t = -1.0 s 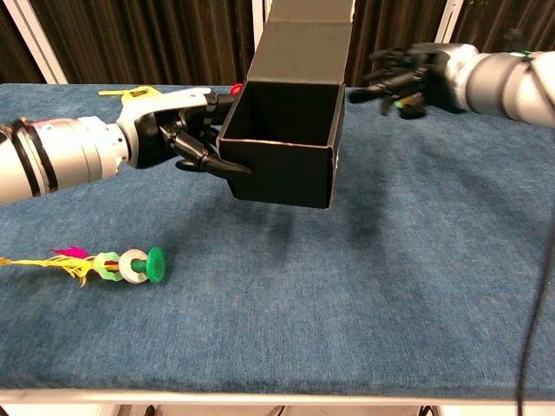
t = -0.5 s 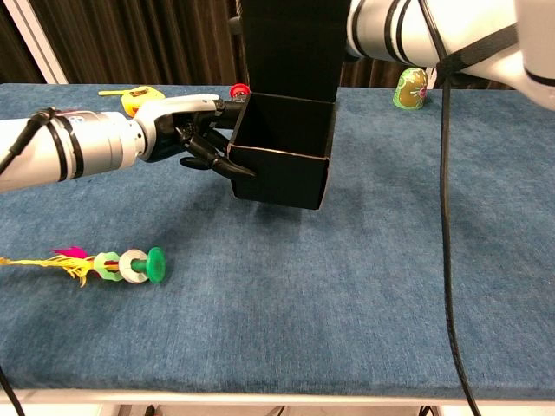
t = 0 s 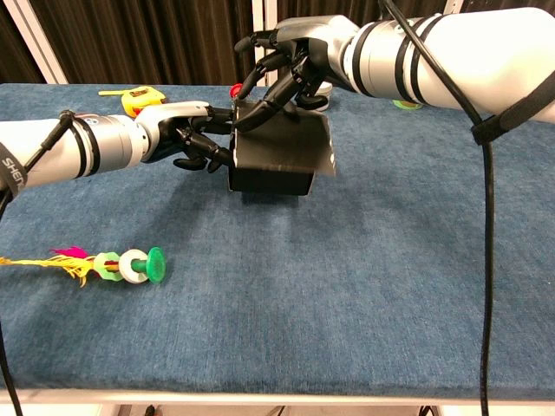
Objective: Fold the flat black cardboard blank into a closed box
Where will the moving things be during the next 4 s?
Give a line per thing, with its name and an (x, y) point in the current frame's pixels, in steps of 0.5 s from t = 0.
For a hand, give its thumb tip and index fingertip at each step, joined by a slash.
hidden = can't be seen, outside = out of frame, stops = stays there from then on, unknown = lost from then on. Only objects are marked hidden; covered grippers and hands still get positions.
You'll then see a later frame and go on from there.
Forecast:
black cardboard box: (277, 147) (267, 147) (248, 158) (234, 164) (235, 167) (228, 170) (223, 166) (223, 159) (224, 157)
left robot hand: (240, 166)/(246, 115) (232, 160)/(235, 115) (209, 175)/(215, 127) (195, 185)/(198, 133) (174, 186)/(179, 126) (113, 179)/(140, 105) (73, 151)/(101, 63) (35, 125)/(55, 28) outside
right robot hand: (237, 127)/(239, 97) (255, 133)/(255, 92) (255, 138)/(254, 96) (252, 147)/(250, 102) (248, 156)/(244, 110) (248, 169)/(243, 122) (253, 172)/(247, 135) (273, 148)/(257, 112) outside

